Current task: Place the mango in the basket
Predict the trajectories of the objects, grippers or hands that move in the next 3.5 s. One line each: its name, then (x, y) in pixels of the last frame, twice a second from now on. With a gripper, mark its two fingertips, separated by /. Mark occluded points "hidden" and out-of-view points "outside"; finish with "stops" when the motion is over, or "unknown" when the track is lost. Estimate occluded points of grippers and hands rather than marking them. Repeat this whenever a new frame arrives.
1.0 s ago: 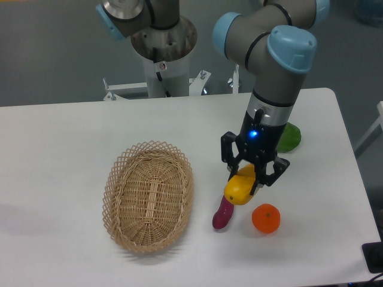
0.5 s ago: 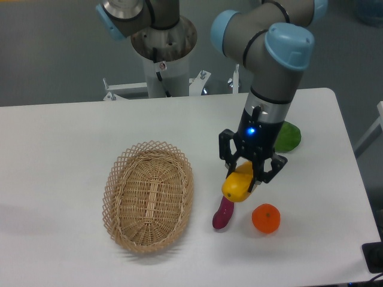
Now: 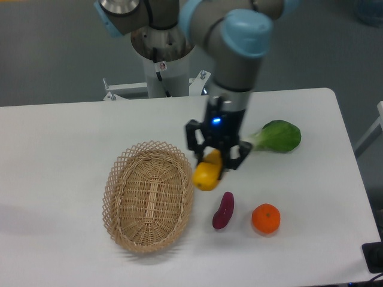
yellow mango: (209, 170) (155, 184) (143, 193) (141, 196) (139, 198) stops
gripper: (219, 175)/(202, 167) (165, 185)/(150, 179) (147, 201)/(134, 195) (144, 204)/(131, 197) (143, 205)/(127, 196) (147, 210)/(120, 195) (192, 203)/(163, 187) (238, 178)/(208, 156)

